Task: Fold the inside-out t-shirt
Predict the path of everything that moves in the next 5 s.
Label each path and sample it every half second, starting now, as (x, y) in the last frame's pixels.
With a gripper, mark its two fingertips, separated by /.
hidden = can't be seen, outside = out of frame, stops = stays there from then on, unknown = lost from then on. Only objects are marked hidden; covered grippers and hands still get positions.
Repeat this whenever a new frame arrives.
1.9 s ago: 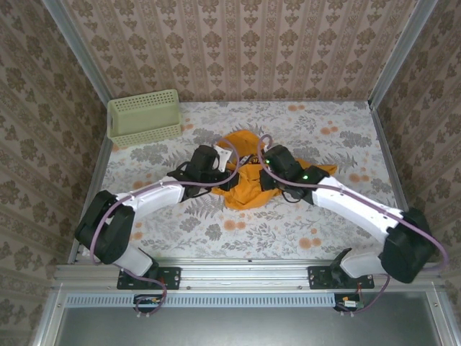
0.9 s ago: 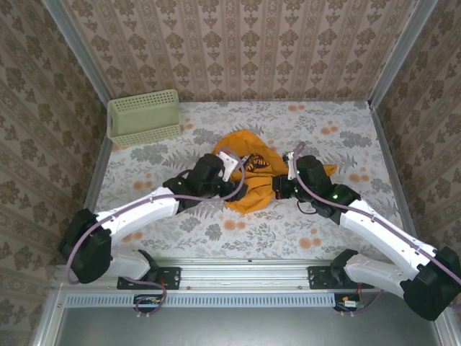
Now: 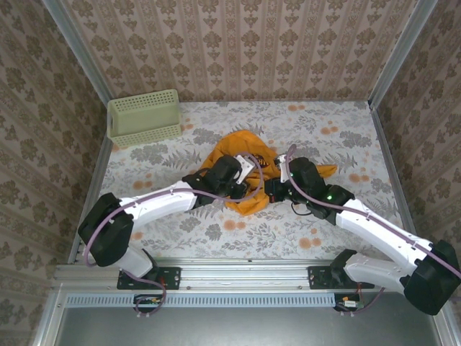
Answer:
orange t-shirt: (254, 171) (257, 173) (257, 173) (256, 172) (256, 172) (256, 171) (257, 170) (257, 169) (254, 169) (251, 169) (239, 171)
robot's left gripper: (245, 183)/(246, 185) (242, 173)/(242, 173) (244, 171)/(244, 171) (221, 153)/(221, 153) (230, 170)/(230, 170) (228, 180)/(238, 185) (243, 184)/(249, 189) (247, 190)/(247, 190) (237, 176)/(237, 176) (204, 159)/(204, 159) (177, 159)/(177, 159)
robot's right gripper: (264, 184)/(265, 184) (263, 187)/(276, 184) (255, 198)/(267, 196) (262, 186)/(263, 186) (256, 188)/(257, 187) (252, 187)/(253, 186) (250, 189)/(250, 189) (252, 187)/(252, 186) (254, 180)/(265, 178) (282, 181)/(300, 182) (292, 183)/(296, 183)

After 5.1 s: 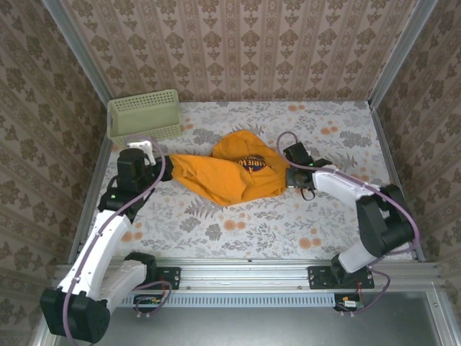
orange t-shirt: (237, 171) (251, 170) (252, 183) (249, 186) stops
robot's left gripper: (169, 159)/(169, 159) (145, 155)/(145, 155) (165, 188)/(165, 188) (144, 199)/(154, 190) (171, 192)/(175, 189) (158, 185)/(158, 185) (147, 193)/(164, 186) (171, 197)/(188, 194) (186, 193)/(186, 193) (180, 178)/(180, 178) (188, 189)/(206, 190)
robot's right gripper: (298, 179)/(298, 179) (349, 164)/(350, 164) (323, 207)/(323, 208) (322, 204)/(323, 204) (323, 199)/(324, 200) (319, 212)/(320, 212) (315, 199)/(328, 203) (313, 192)/(329, 198) (315, 190)/(315, 190) (319, 178)/(321, 179) (293, 187)/(307, 189)

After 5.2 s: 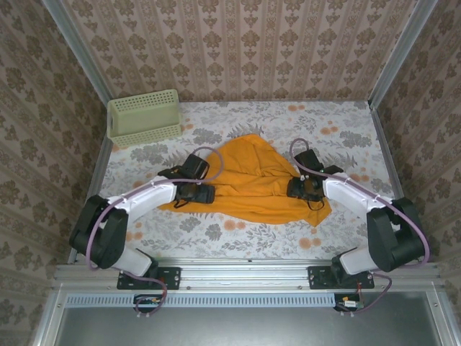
orange t-shirt: (249, 186) (249, 186) (251, 184) (247, 159) (249, 157) (212, 120) (231, 141) (251, 161) (266, 178) (262, 180) (259, 181)
robot's left gripper: (190, 193)/(209, 196) (199, 192)/(199, 192) (193, 175)/(193, 175) (173, 131)/(173, 131) (170, 115)/(170, 115) (152, 29)/(152, 29) (237, 37)/(237, 37) (286, 119)/(300, 126) (196, 151)/(218, 151) (215, 179)/(216, 179) (198, 124)/(198, 124)
robot's right gripper: (292, 192)/(306, 194) (300, 192)/(300, 192) (311, 177)/(312, 177) (333, 128)/(334, 129) (325, 130)/(325, 130) (270, 124)/(270, 124) (275, 159)/(276, 158) (319, 193)/(320, 193) (318, 192)/(319, 193) (317, 185)/(317, 185) (348, 157)/(348, 157)

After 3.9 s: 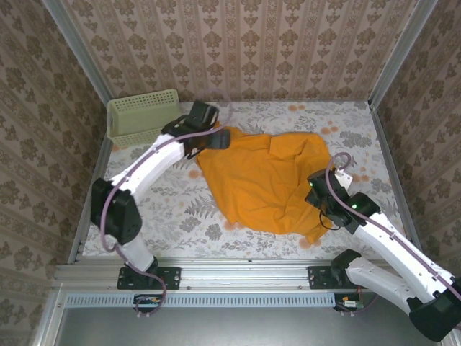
orange t-shirt: (267, 178) (263, 179) (259, 181) (256, 182) (256, 184) (257, 182) (261, 180) (266, 181) stops
robot's left gripper: (203, 138)/(226, 139) (211, 181)/(220, 180) (203, 131)/(203, 131) (203, 132)/(211, 132) (193, 163)/(212, 165) (216, 186)/(222, 187) (211, 145)/(211, 145) (203, 175)/(220, 184) (201, 189)/(214, 190) (211, 189)/(217, 190) (199, 171)/(199, 171)
robot's right gripper: (319, 193)/(320, 193) (315, 189)/(316, 189) (342, 160)/(343, 161) (336, 145)/(336, 145) (324, 151)/(325, 151) (331, 152)/(332, 152) (353, 151)/(354, 151) (353, 161)/(353, 161) (354, 164)/(355, 164) (354, 164)/(355, 164) (359, 163)/(360, 163)

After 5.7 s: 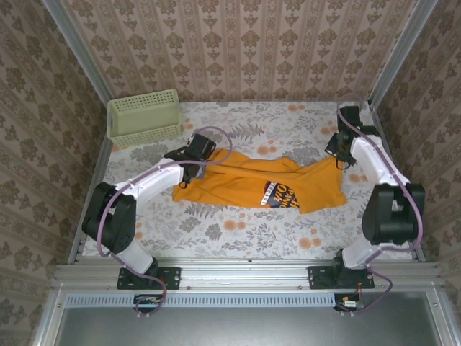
orange t-shirt: (261, 182) (257, 182) (257, 182) (256, 178) (275, 163) (279, 154) (290, 128) (295, 117) (280, 161) (281, 175) (281, 175)
robot's left gripper: (188, 165)/(188, 165) (185, 163)/(185, 163) (185, 164)/(185, 164) (181, 160)/(181, 160) (167, 133)/(167, 133) (182, 163)/(182, 163) (180, 49)/(180, 49) (181, 110)/(181, 110) (199, 200)/(206, 204) (203, 213)/(222, 219) (217, 223)/(227, 226)
robot's right gripper: (339, 154)/(340, 154) (334, 178)/(347, 185) (328, 196)/(339, 204) (343, 187)/(344, 187) (427, 150)/(427, 150) (378, 160)/(378, 160) (414, 43)/(415, 44) (395, 115)/(395, 115) (379, 184)/(380, 184) (374, 190)/(375, 190) (373, 191)/(373, 191)

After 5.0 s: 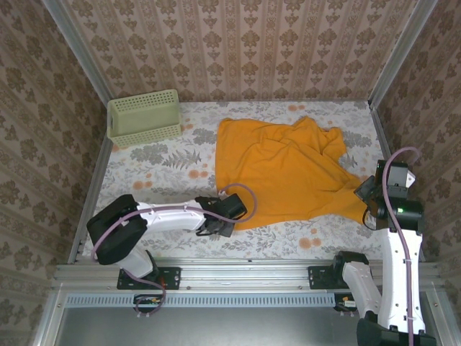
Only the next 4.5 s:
orange t-shirt: (281, 175) (279, 171) (292, 188) (275, 187) (265, 113) (264, 90) (267, 140) (268, 174) (269, 171) (269, 167)
robot's left gripper: (217, 223)/(227, 227) (202, 207)/(202, 207) (176, 177)/(176, 177) (185, 151)/(185, 151) (168, 54)/(168, 54) (163, 80)/(163, 80) (189, 201)/(189, 201) (181, 213)/(181, 213) (185, 201)/(185, 201) (188, 168)/(193, 168)
robot's right gripper: (373, 191)/(373, 191) (376, 193)/(377, 193) (414, 181)/(414, 182) (352, 151)/(353, 152) (378, 40)/(379, 41) (367, 71)/(368, 71) (351, 195)/(352, 196) (354, 224)/(355, 225) (356, 218)/(356, 219) (350, 169)/(350, 170)

